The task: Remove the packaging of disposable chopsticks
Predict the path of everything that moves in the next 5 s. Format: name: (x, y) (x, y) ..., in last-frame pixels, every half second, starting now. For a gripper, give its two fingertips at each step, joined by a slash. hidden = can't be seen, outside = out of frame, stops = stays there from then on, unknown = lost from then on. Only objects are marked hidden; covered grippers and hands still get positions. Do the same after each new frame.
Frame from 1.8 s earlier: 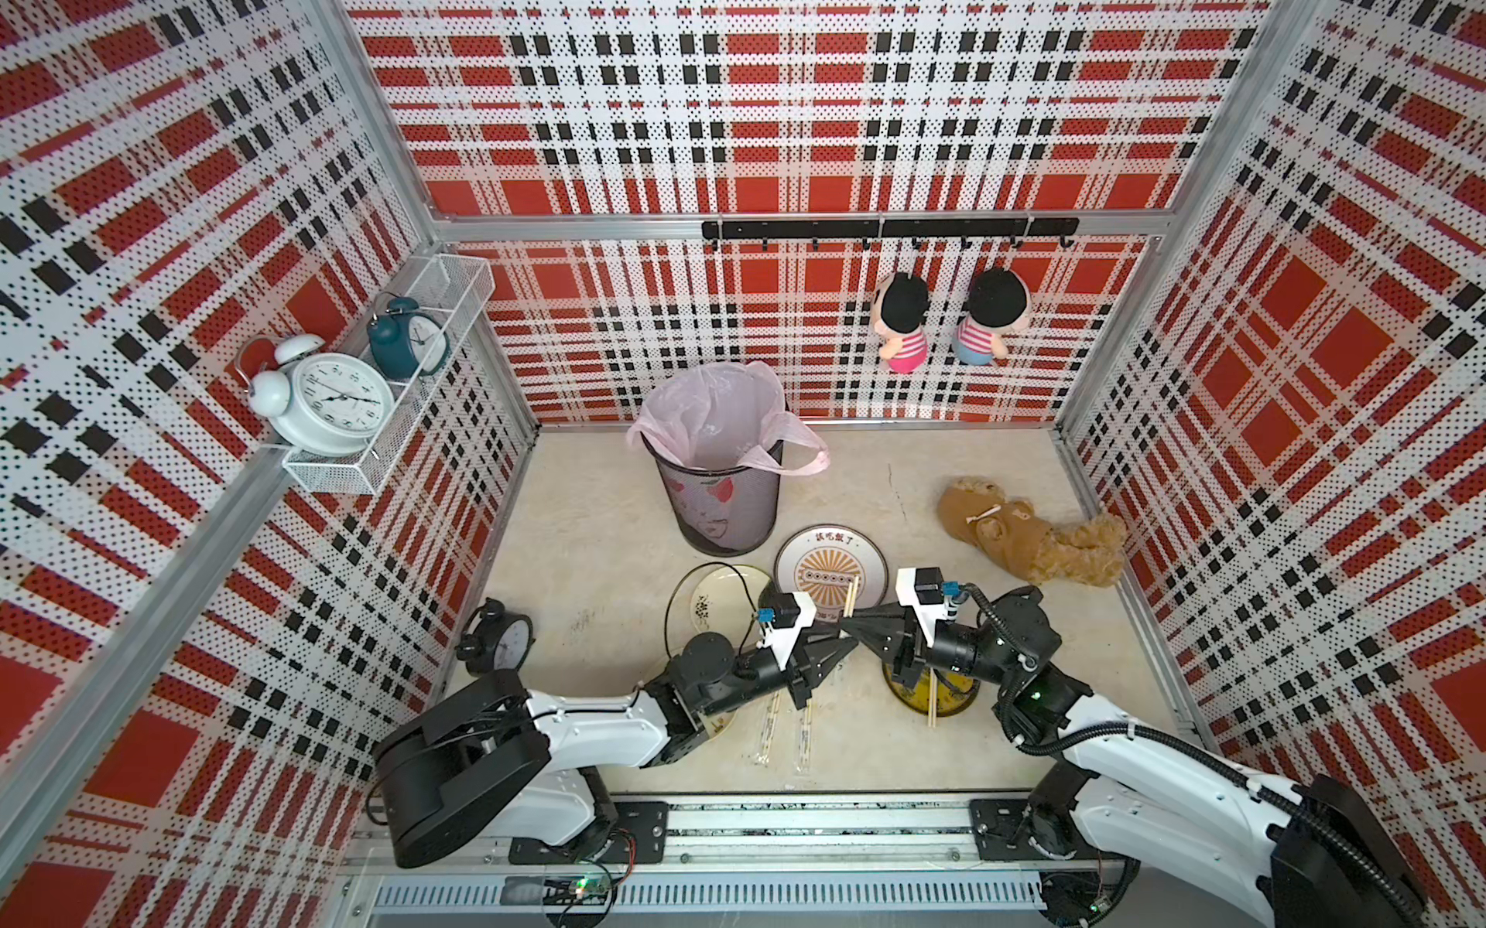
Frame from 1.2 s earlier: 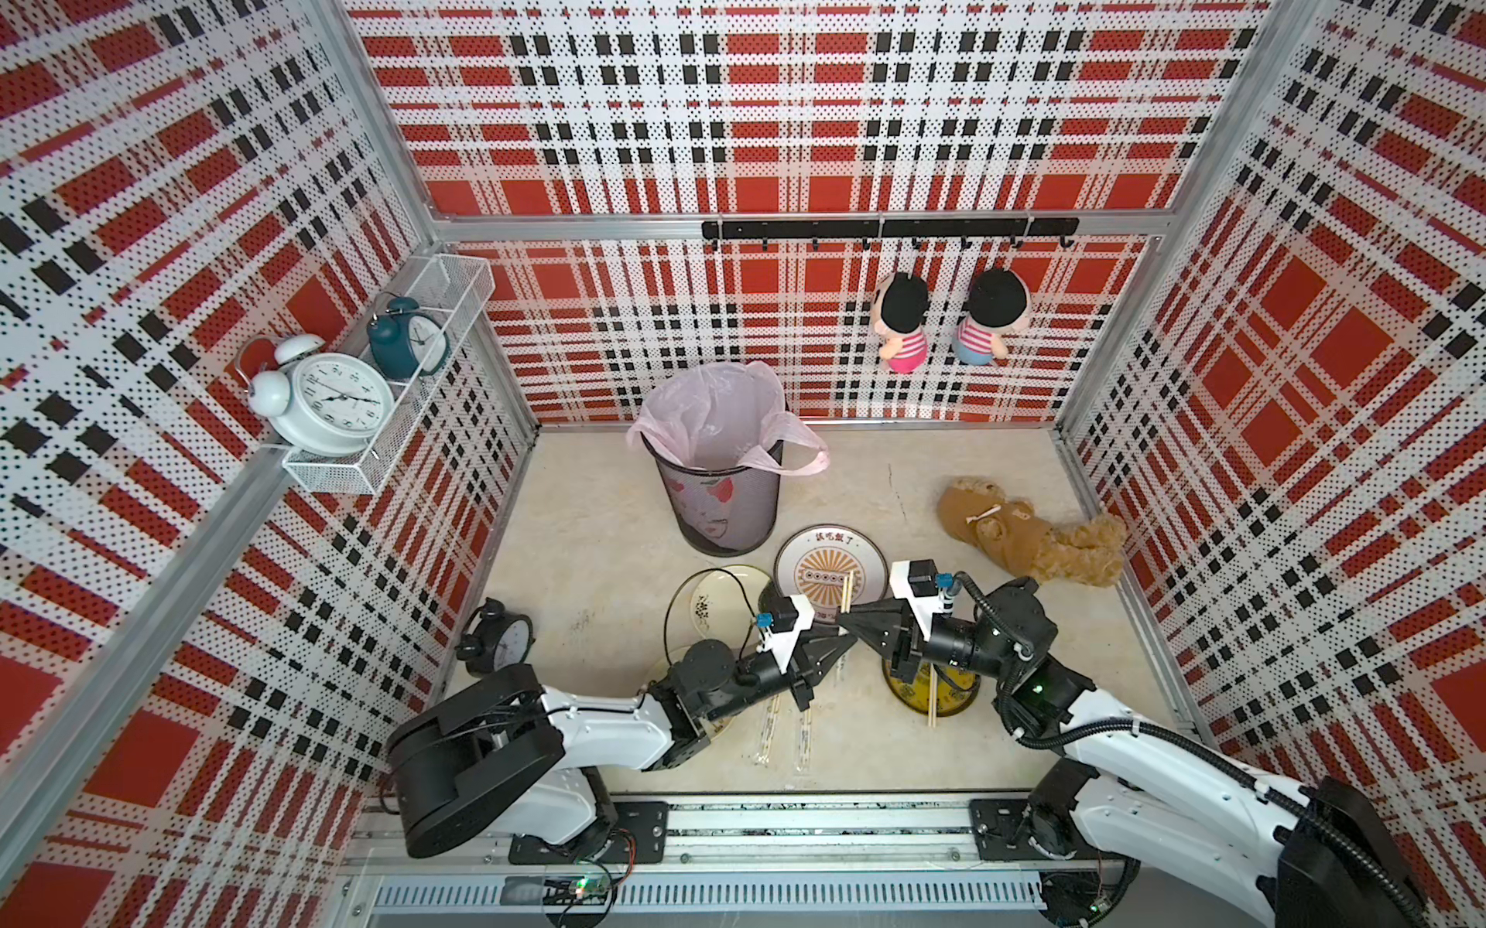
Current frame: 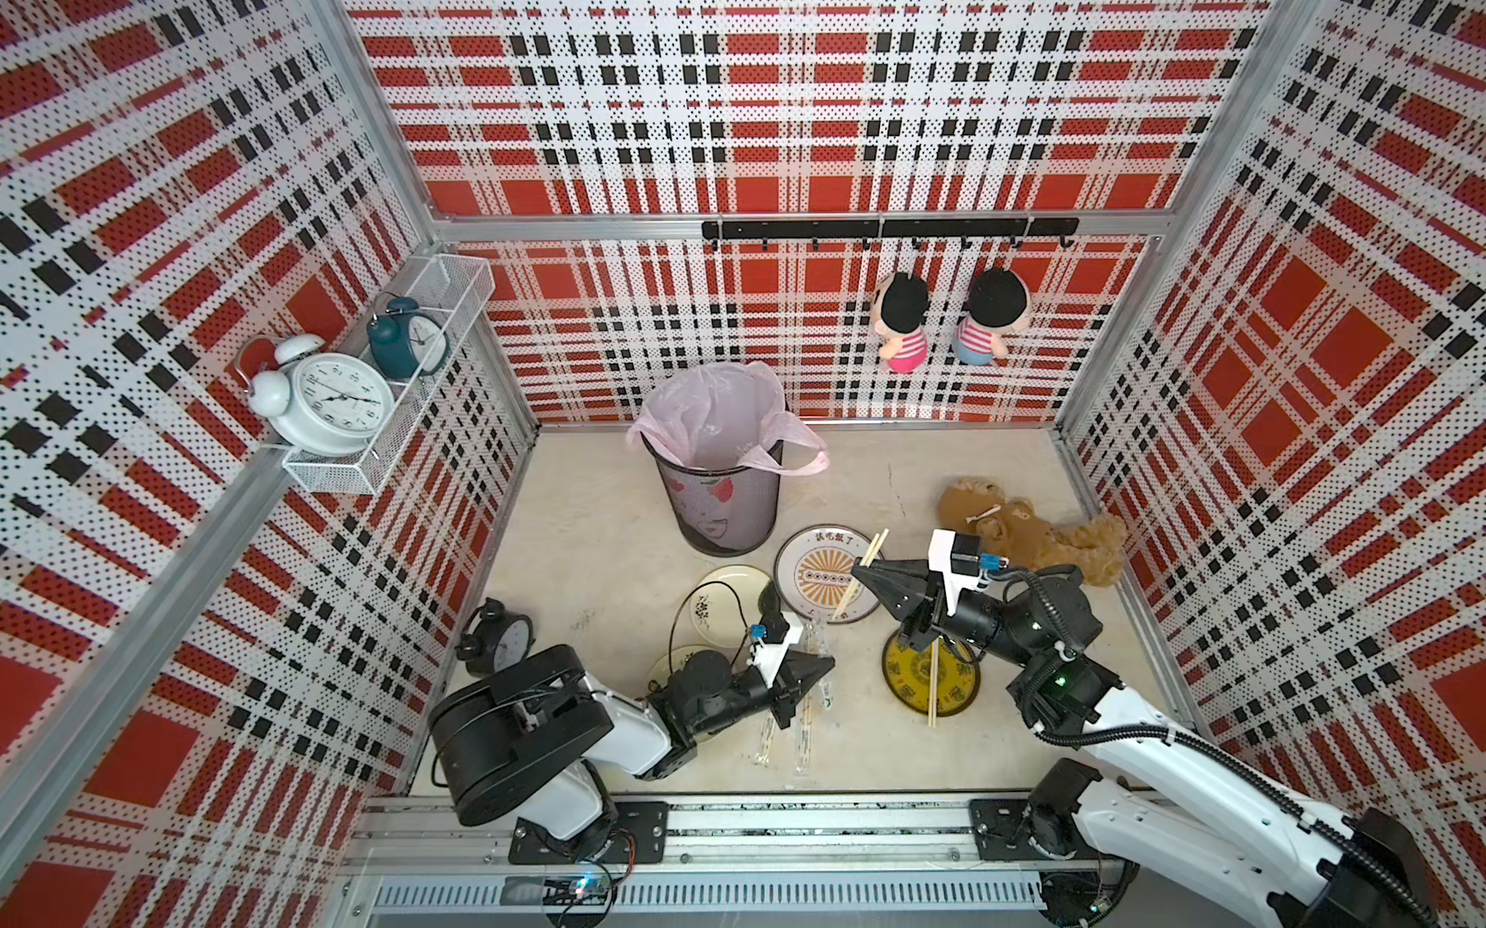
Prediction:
clear plastic chopstick wrapper: (824, 670) (801, 552) (771, 452) hidden hidden hidden hidden hidden hidden hidden hidden
robot's left gripper: (831, 661)/(832, 662) (808, 547)/(809, 548) (749, 405)/(751, 405) (703, 390)/(714, 389) (689, 405)/(728, 403) (672, 397)/(733, 392) (684, 425)/(749, 423) (763, 525)/(828, 545) (798, 567)/(844, 587) (846, 575)/(873, 588) (858, 573)/(875, 581)

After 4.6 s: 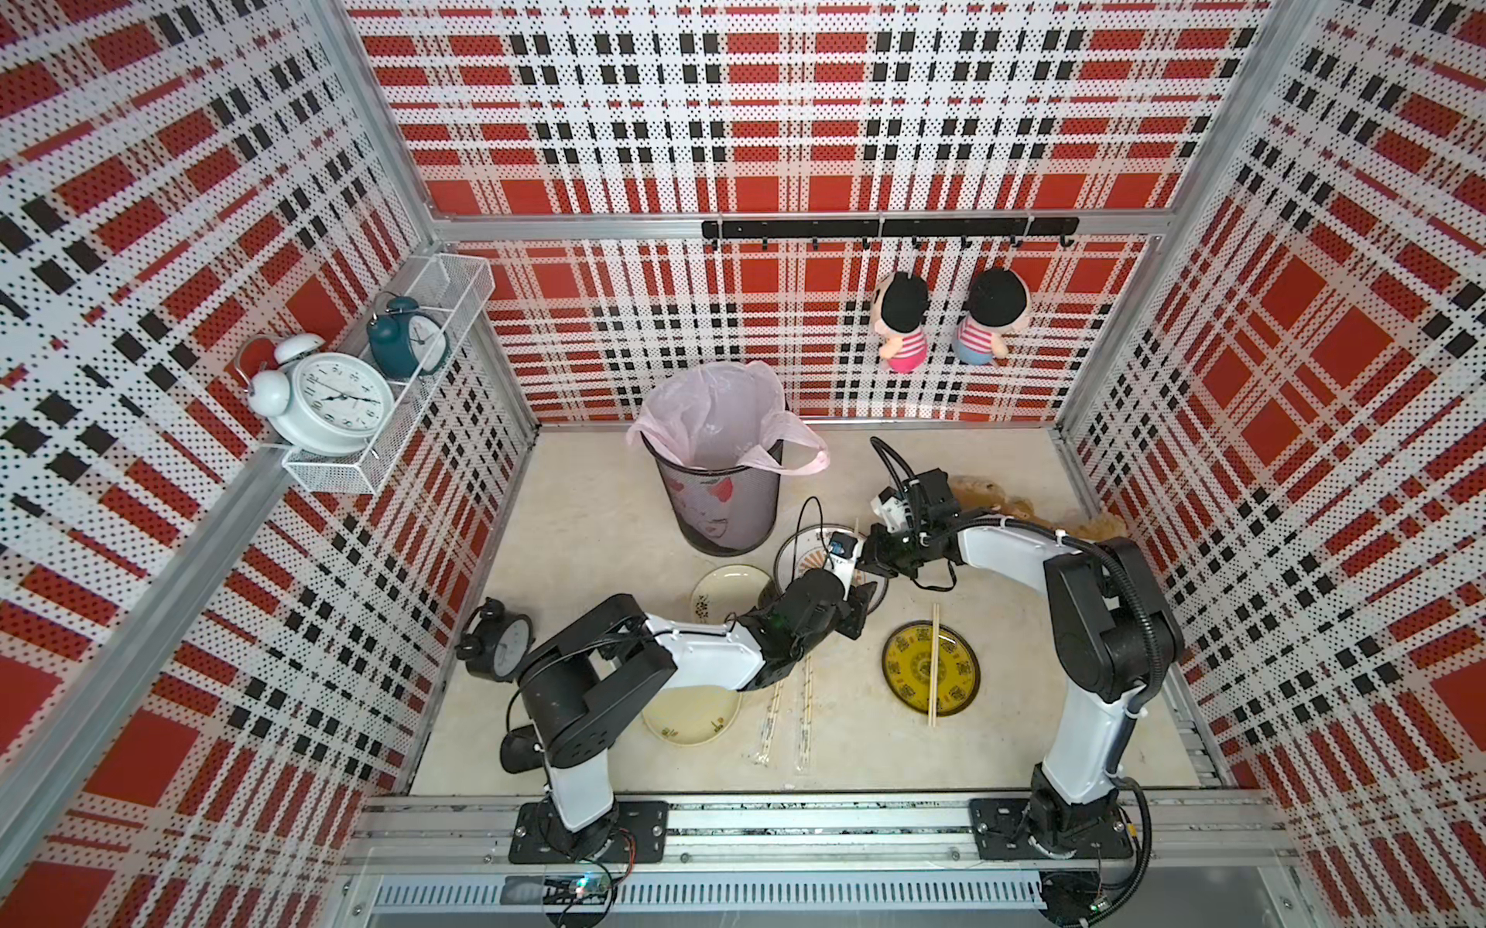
robot's left gripper: (851, 574)/(875, 585) (857, 574)/(871, 580) (861, 582)/(872, 586) (863, 582)/(873, 586) (860, 579)/(875, 586) (834, 563)/(860, 573) (795, 589)/(819, 597) (788, 592)/(811, 600) stops

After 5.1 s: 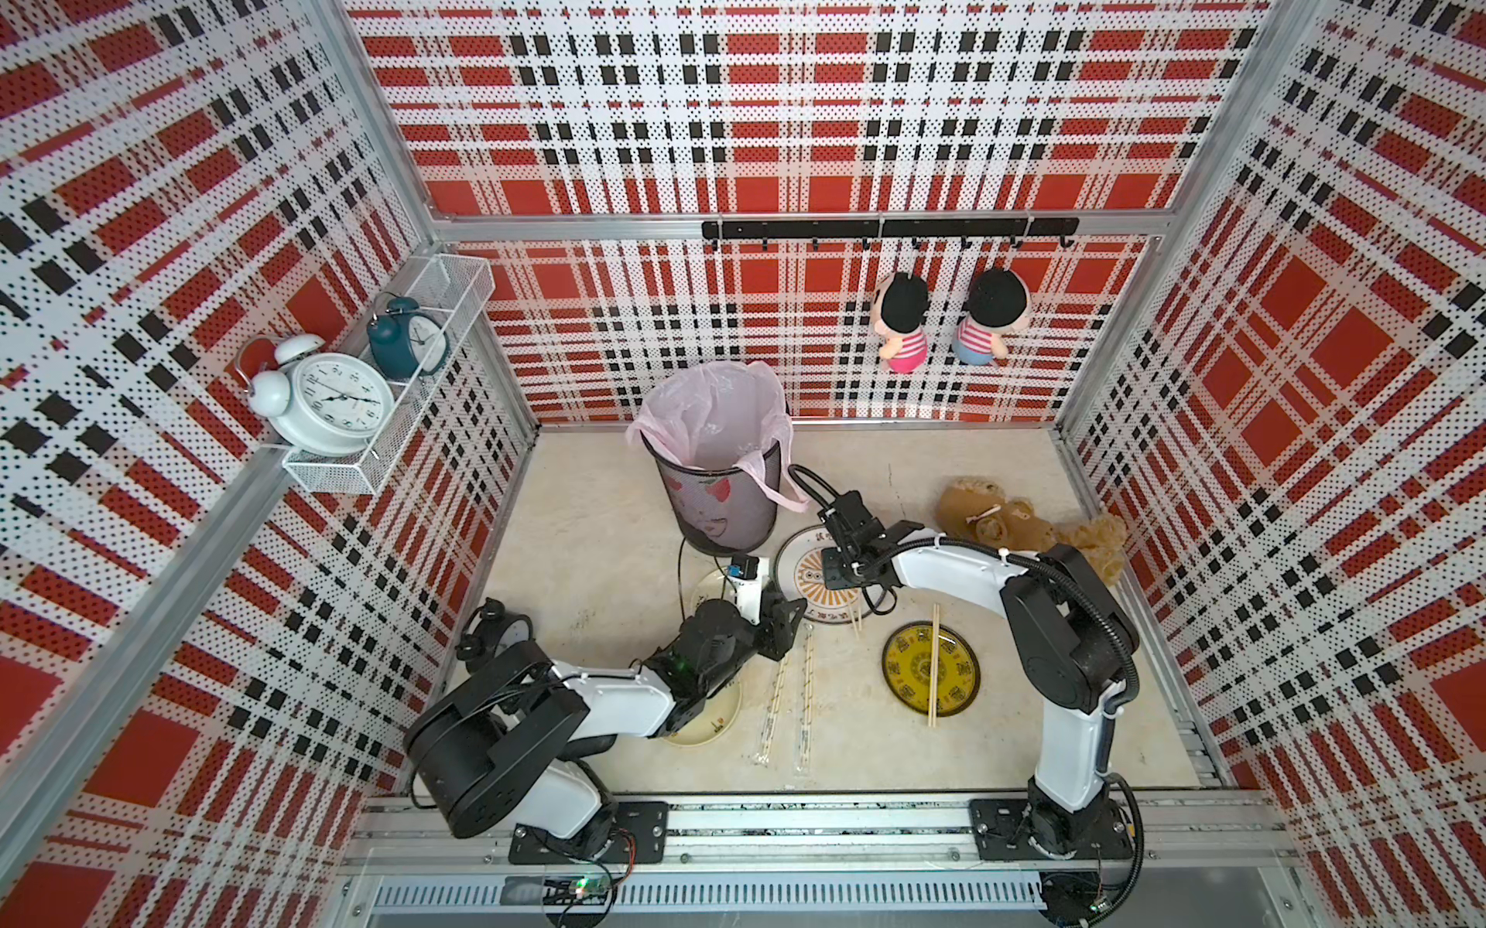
robot's left gripper: (782, 595)/(805, 602) (783, 599)/(805, 607) (783, 597)/(806, 604) (783, 597)/(807, 604) (791, 596)/(814, 604) (814, 584)/(837, 593) stops
robot's right gripper: (837, 570)/(844, 570) (836, 573)/(843, 573) (835, 573)/(837, 573) (839, 570)/(841, 571) (857, 552)/(859, 553) (875, 553)/(877, 553) (868, 555)/(870, 556) (864, 553)/(867, 554) (862, 554)/(872, 557) stops

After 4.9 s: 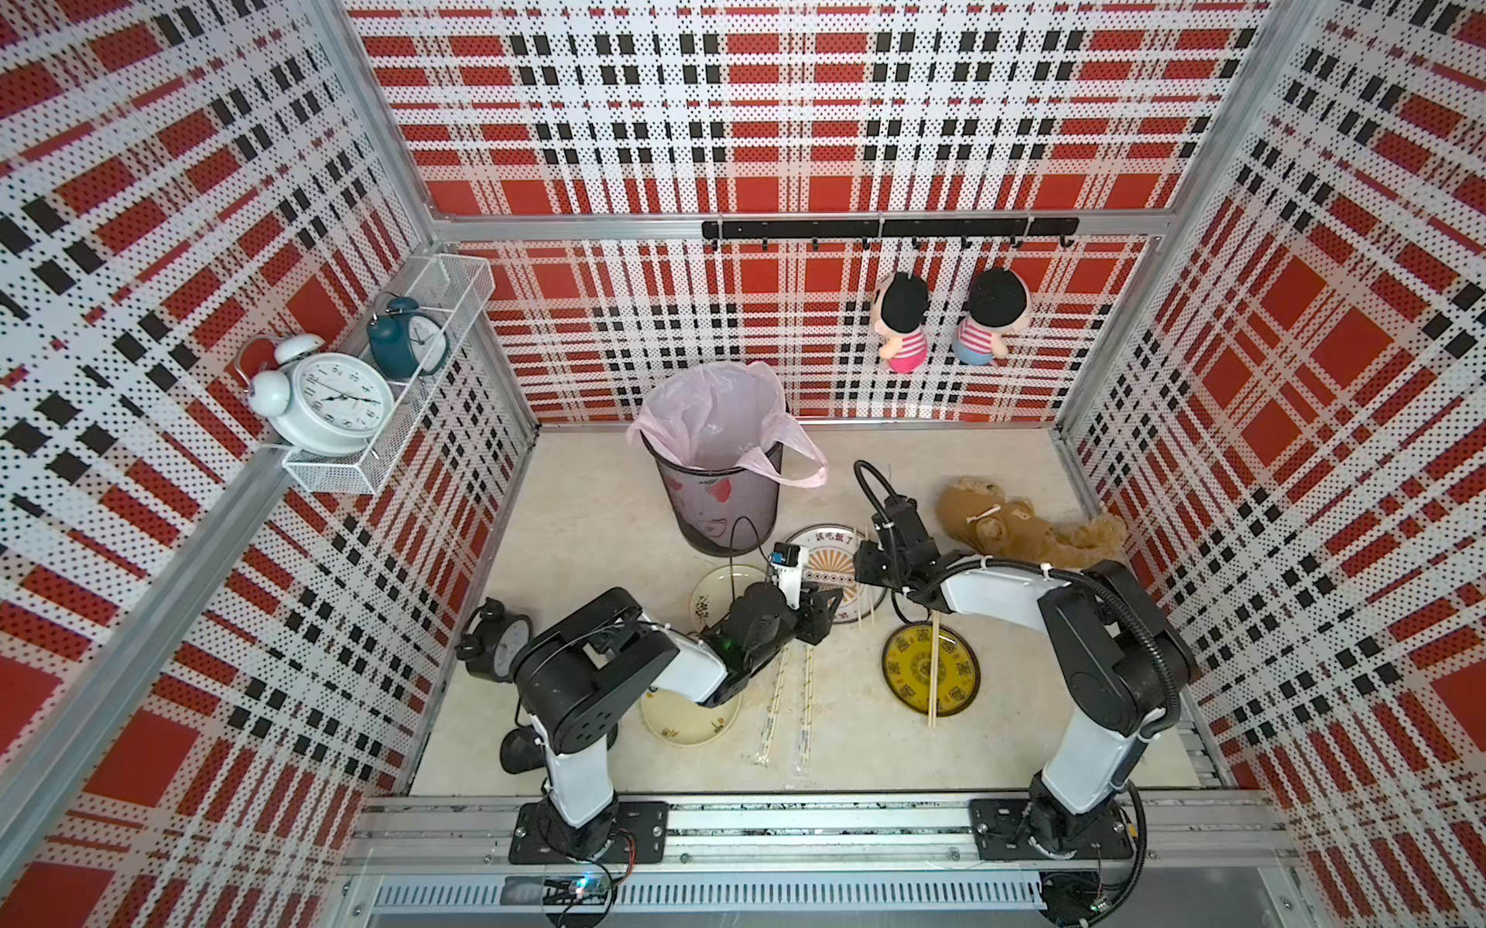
robot's left gripper: (817, 585)/(841, 592) (815, 584)/(838, 591) (814, 585)/(838, 592) (814, 585)/(838, 592) (806, 580)/(831, 587) (783, 576)/(830, 594) (755, 589)/(806, 608) (752, 626)/(799, 643) (736, 633)/(784, 645) (737, 636)/(788, 649) (743, 641)/(795, 656)
robot's right gripper: (855, 558)/(875, 562) (855, 558)/(870, 560) (859, 561)/(867, 563) (858, 561)/(868, 563) (860, 561)/(878, 564) (844, 551)/(899, 553) (846, 594)/(894, 585) (802, 667)/(848, 650) (799, 684)/(826, 673) (809, 674)/(821, 670) (820, 672)/(841, 664)

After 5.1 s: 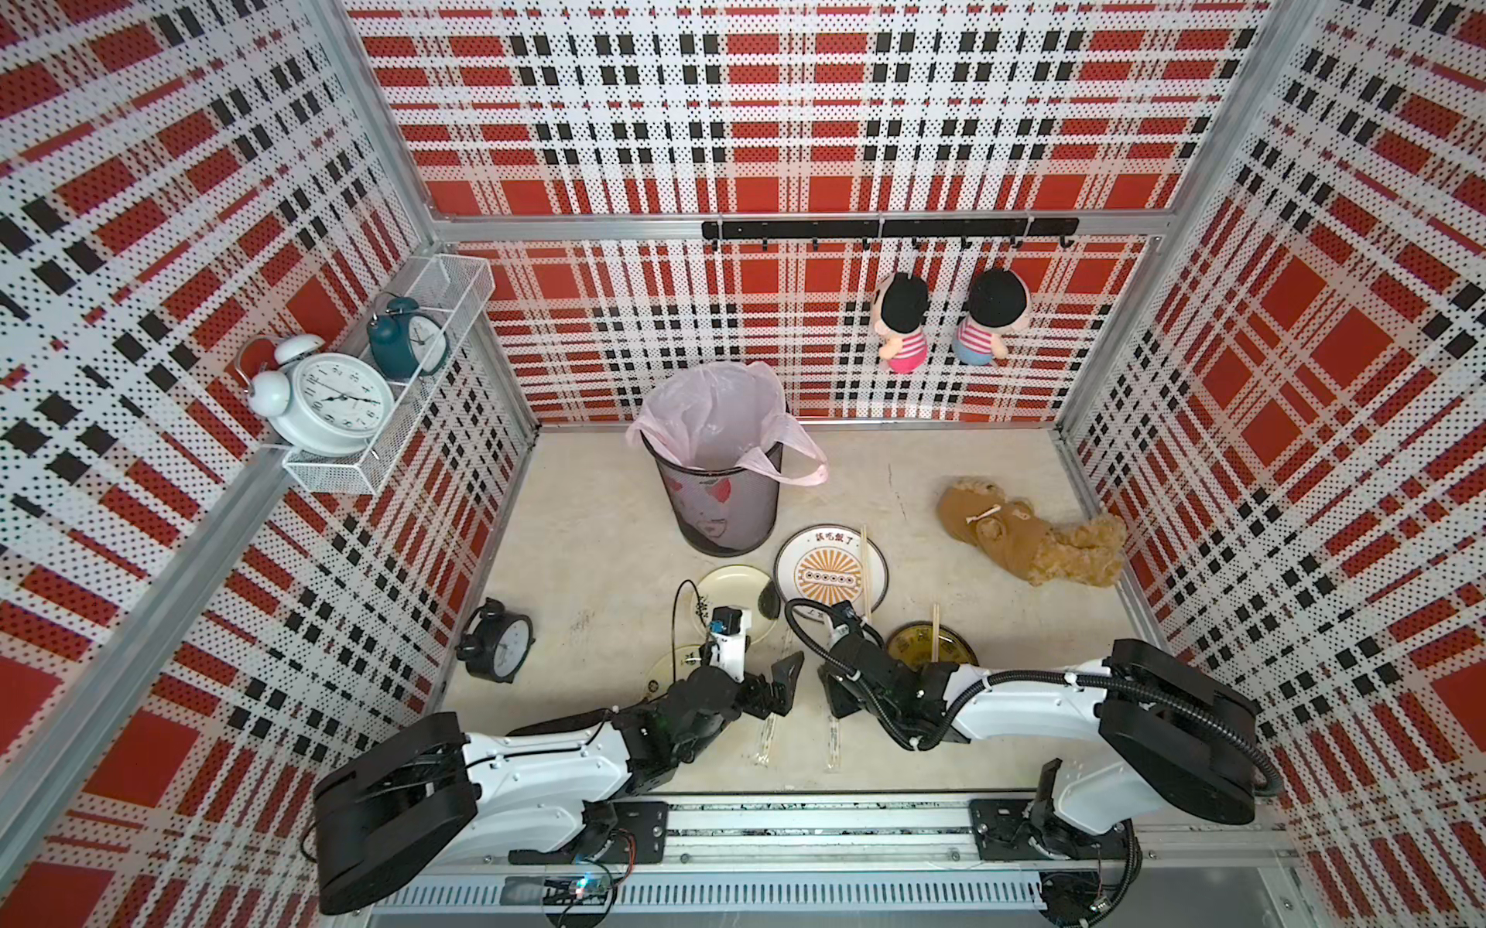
plastic-wrapped chopsticks: (829, 701) (832, 702) (835, 702) (838, 701) (840, 699) (842, 699) (845, 701) (847, 701) (828, 660) (808, 610) (812, 623)
robot's left gripper: (751, 639)/(802, 656) (758, 636)/(807, 655) (755, 637)/(804, 656) (753, 640)/(800, 660) (753, 641)/(800, 661) (753, 642)/(801, 661) (754, 641)/(801, 661) (756, 642)/(803, 662) (764, 624)/(805, 647) (778, 604)/(819, 634) (792, 595)/(821, 633)
robot's right gripper: (821, 674)/(842, 666) (826, 683)/(834, 680) (820, 683)/(837, 673) (832, 711)/(854, 698) (841, 705)/(853, 699) (843, 708)/(856, 701) (849, 708)/(861, 702) (854, 712)/(857, 710) (839, 680)/(841, 678) (817, 630)/(819, 628) (828, 652)/(829, 649)

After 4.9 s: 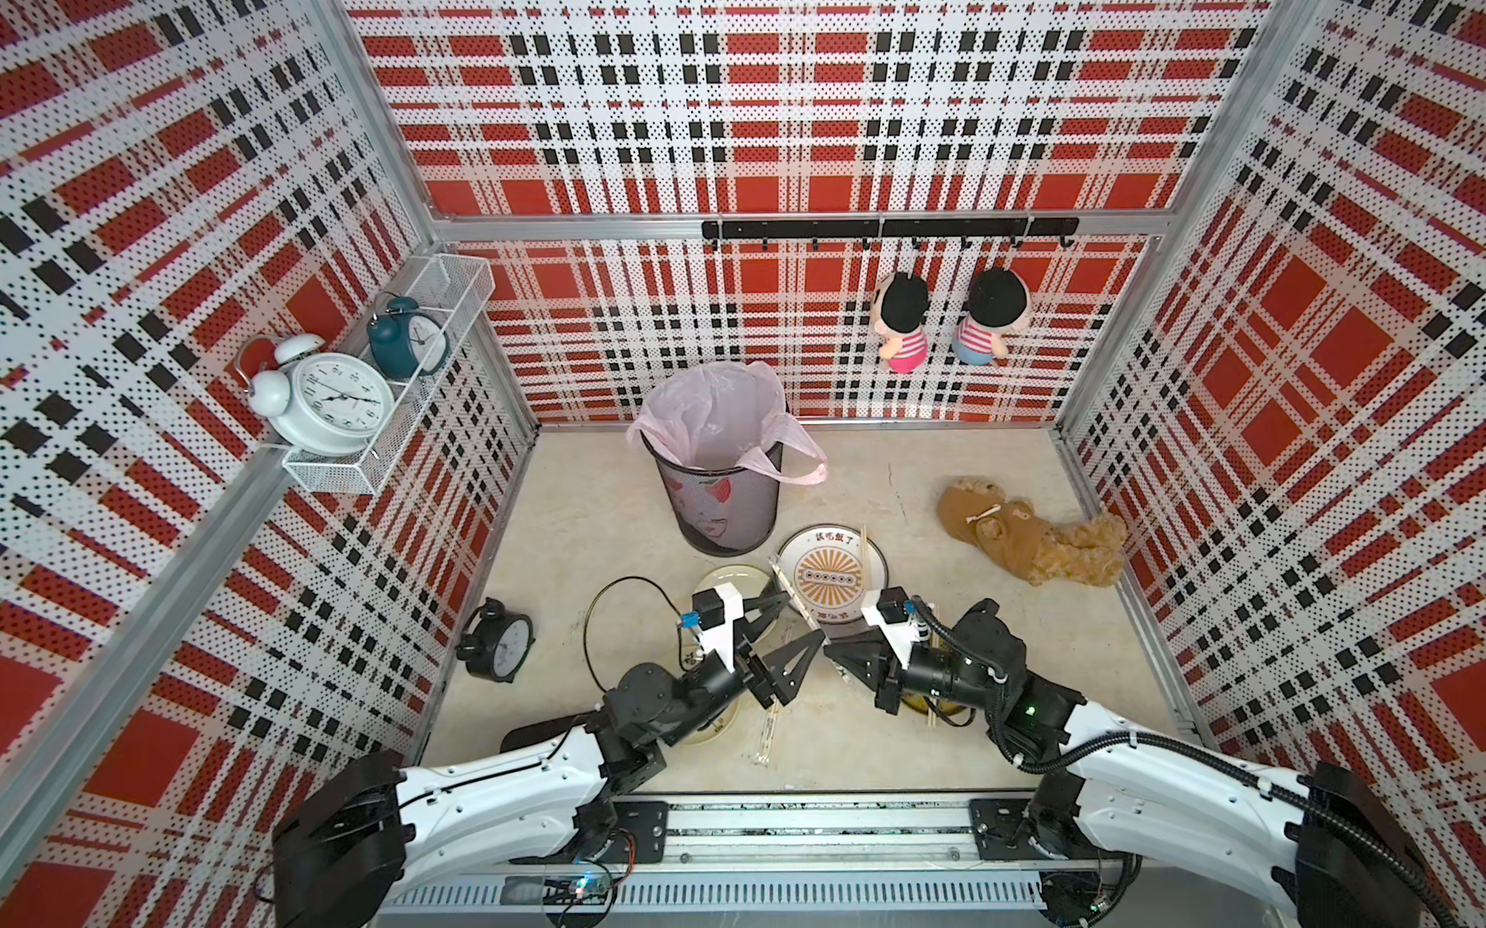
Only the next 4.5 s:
plastic-wrapped chopsticks: (810, 619) (817, 637) (817, 646) (820, 645) stops
robot's left gripper: (790, 595)/(822, 633) (807, 608)/(821, 632) (814, 620)/(817, 627) (821, 618)/(822, 622) stops
robot's right gripper: (826, 649)/(827, 646) (829, 663)/(829, 660) (826, 673)/(826, 671) (822, 676)/(826, 650) (823, 677)/(828, 654) (822, 670)/(823, 667) stops

